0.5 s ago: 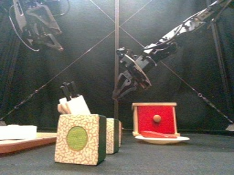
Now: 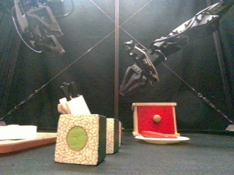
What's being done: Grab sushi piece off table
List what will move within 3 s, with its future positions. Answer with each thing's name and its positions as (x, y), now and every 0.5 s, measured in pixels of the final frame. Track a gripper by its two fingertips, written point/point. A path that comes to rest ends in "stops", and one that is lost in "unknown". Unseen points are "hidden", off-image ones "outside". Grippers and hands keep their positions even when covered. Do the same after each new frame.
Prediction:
left gripper: (62, 35)/(64, 52) (78, 62)/(76, 72) (94, 88)/(88, 91) (103, 109)/(95, 108) (108, 125)/(98, 122) (108, 130)/(99, 127) (107, 132)/(98, 128)
right gripper: (121, 94)/(124, 95) (132, 91)/(134, 93) (142, 89)/(145, 91) (148, 89)/(150, 91) (149, 91)/(152, 92) stops

